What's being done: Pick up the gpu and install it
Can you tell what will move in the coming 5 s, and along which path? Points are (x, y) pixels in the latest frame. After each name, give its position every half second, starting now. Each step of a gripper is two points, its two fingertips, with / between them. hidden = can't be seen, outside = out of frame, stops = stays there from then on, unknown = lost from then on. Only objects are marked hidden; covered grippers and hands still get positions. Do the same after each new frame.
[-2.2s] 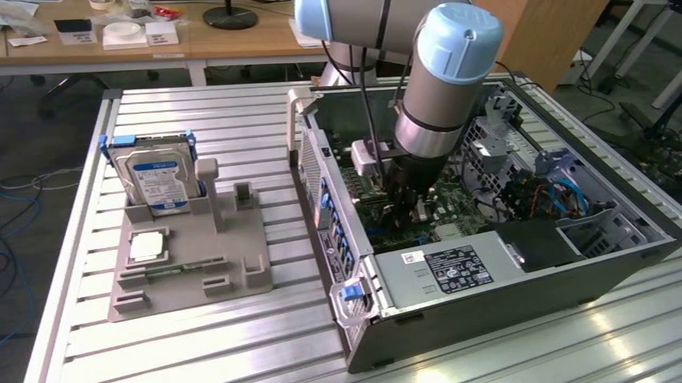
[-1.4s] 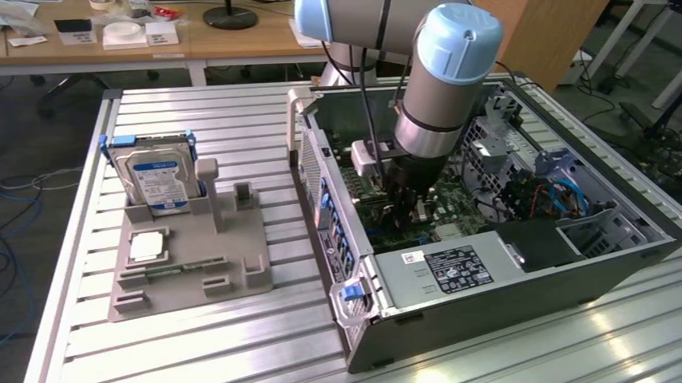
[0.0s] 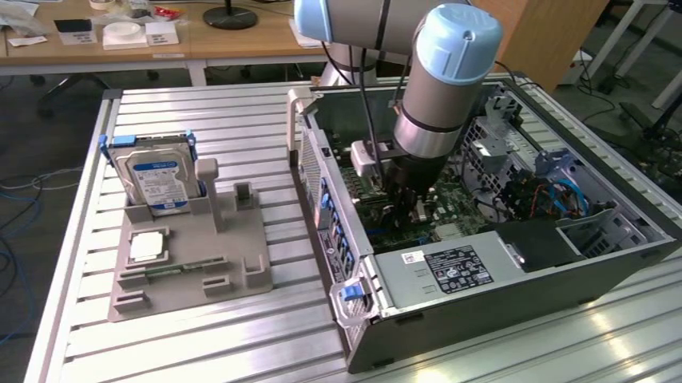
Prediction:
gripper: (390, 220)/(394, 230) (390, 222)/(394, 232) (389, 224)/(393, 233) (389, 224)/(393, 233) (389, 223)/(393, 233) (390, 219)/(395, 232) (392, 213)/(398, 226) (395, 206)/(401, 219) (398, 198)/(404, 211) (400, 191)/(407, 204) (401, 192)/(406, 202)

